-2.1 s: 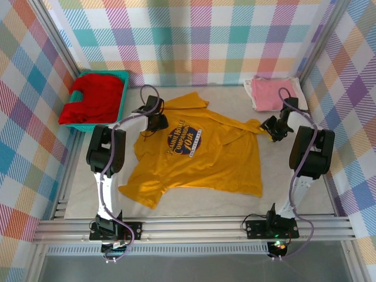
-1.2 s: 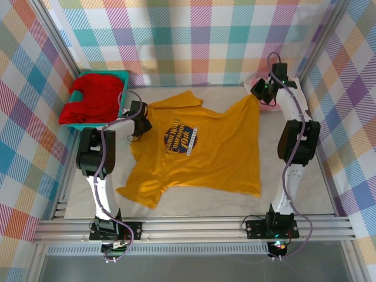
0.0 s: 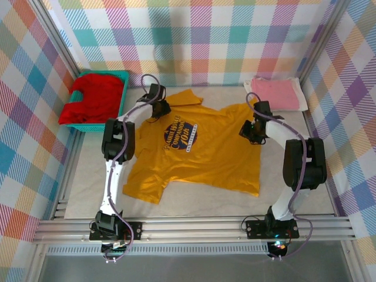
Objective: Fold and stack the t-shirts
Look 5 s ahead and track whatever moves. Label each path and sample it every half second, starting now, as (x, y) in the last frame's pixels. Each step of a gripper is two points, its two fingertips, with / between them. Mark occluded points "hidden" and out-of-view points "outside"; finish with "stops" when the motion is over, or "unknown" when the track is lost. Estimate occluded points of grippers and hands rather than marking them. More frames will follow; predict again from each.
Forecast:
yellow printed t-shirt: (193, 146) (186, 143) (184, 140) stops
robot's left gripper: (161, 112)/(166, 110) (148, 113)/(150, 111) (139, 114)/(147, 109) (117, 176)/(127, 168) (117, 198)/(126, 187) (124, 197)/(127, 194) (125, 188)/(125, 188) (125, 186)/(125, 185) (124, 184)/(125, 184) (124, 184)/(124, 183) (117, 180)/(117, 180)
robot's right gripper: (242, 134)/(246, 137) (236, 119)/(239, 121) (228, 109)/(232, 111) (233, 148)/(241, 151) (235, 154)/(245, 157) (235, 151)/(245, 154) (242, 156)/(253, 162) (242, 170)/(251, 177) (249, 169)/(258, 177) (246, 169)/(252, 175) (253, 169)/(253, 169)

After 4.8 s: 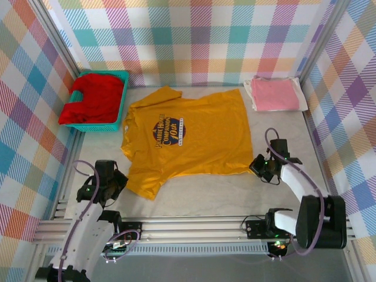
yellow printed t-shirt: (183, 139) (183, 139) (182, 137) (182, 140) (183, 138) (183, 137) (182, 137) (182, 142) (181, 146) stops
robot's left gripper: (122, 181)/(122, 181) (115, 180)/(115, 180) (108, 165)/(108, 165) (117, 166)/(117, 166) (122, 152)/(122, 152) (123, 140)/(124, 140) (125, 131)/(125, 131) (114, 152)/(115, 152) (118, 180)/(118, 179) (123, 186)/(123, 186) (123, 184)/(124, 184)
robot's right gripper: (251, 169)/(251, 169) (255, 174)/(255, 174) (258, 159)/(258, 159) (257, 166)/(257, 166) (255, 151)/(255, 151) (253, 145)/(253, 145) (252, 142)/(252, 142) (256, 155)/(256, 155) (254, 182)/(258, 187) (250, 188)/(258, 199) (247, 187)/(253, 198)

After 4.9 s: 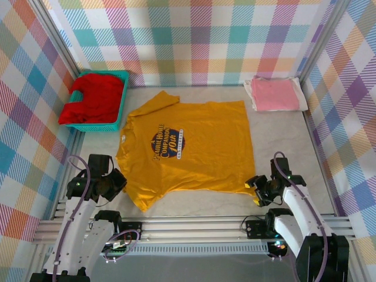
yellow printed t-shirt: (181, 149) (182, 149) (181, 147) (181, 141) (179, 145) (181, 141) (181, 139) stops
robot's left gripper: (123, 184)/(123, 184) (123, 184)/(123, 183) (118, 183)/(118, 183) (109, 175)/(109, 175) (112, 174)/(112, 174) (116, 164)/(116, 164) (116, 149)/(116, 149) (119, 144)/(119, 144) (119, 128)/(125, 126) (129, 151)/(138, 146) (136, 153)/(143, 149)
robot's right gripper: (247, 186)/(254, 198) (251, 196)/(252, 197) (254, 182)/(254, 182) (259, 176)/(259, 176) (258, 177)/(258, 177) (257, 163)/(257, 163) (255, 157)/(255, 157) (253, 154)/(253, 154) (250, 138)/(256, 142) (235, 140)/(242, 143) (230, 138)/(238, 141)

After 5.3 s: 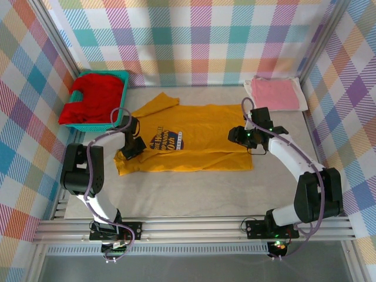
robot's left gripper: (140, 153)/(140, 153) (141, 148)/(141, 148) (144, 142)/(145, 142) (157, 127)/(157, 127) (150, 133)/(158, 132) (134, 140)/(142, 137) (143, 136)/(143, 136) (150, 124)/(158, 122) (119, 143)/(128, 138) (121, 163)/(126, 159) (113, 165)/(117, 160)
robot's right gripper: (230, 137)/(237, 140) (229, 137)/(237, 140) (229, 137)/(237, 140) (229, 137)/(237, 140) (227, 137)/(236, 140) (225, 137)/(233, 140) (225, 137)/(233, 140) (224, 137)/(232, 140) (230, 142)/(237, 145) (237, 156)/(241, 159) (244, 160)/(248, 163)

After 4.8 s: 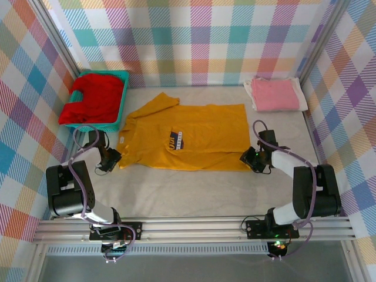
robot's left gripper: (113, 165)/(117, 160) (109, 159)/(114, 154) (126, 160)/(128, 158) (124, 157)/(125, 155) (116, 161)/(119, 159) (117, 164)/(119, 161) (119, 170)/(122, 167) (119, 159)/(124, 155) (137, 150)/(142, 146) (152, 139)/(162, 136) (154, 144)/(163, 142)
robot's right gripper: (242, 160)/(246, 164) (248, 158)/(252, 162) (240, 153)/(243, 156) (239, 151)/(242, 154) (234, 155)/(237, 157) (232, 163)/(235, 165) (249, 167)/(252, 170) (240, 154)/(244, 157) (236, 145)/(241, 149) (237, 142)/(244, 147) (240, 150)/(247, 156)

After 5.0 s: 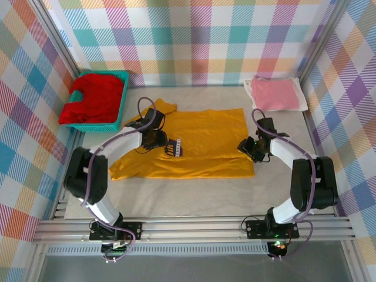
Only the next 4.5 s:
yellow printed t-shirt: (181, 143) (181, 143) (181, 143) (181, 143) (181, 142) (182, 143) (186, 147) (190, 153) stops
robot's left gripper: (154, 144)/(163, 142) (158, 153)/(168, 152) (160, 153)/(169, 152) (157, 148)/(167, 147) (152, 159)/(160, 157) (138, 155)/(146, 151) (150, 162)/(159, 159) (142, 148)/(155, 143) (158, 92)/(170, 89) (160, 105)/(172, 102)
robot's right gripper: (240, 150)/(247, 156) (240, 149)/(243, 152) (242, 143)/(246, 148) (240, 141)/(242, 144) (226, 157)/(229, 158) (227, 152)/(231, 155) (237, 164)/(241, 168) (245, 147)/(251, 152) (238, 123)/(244, 128) (235, 129)/(241, 133)

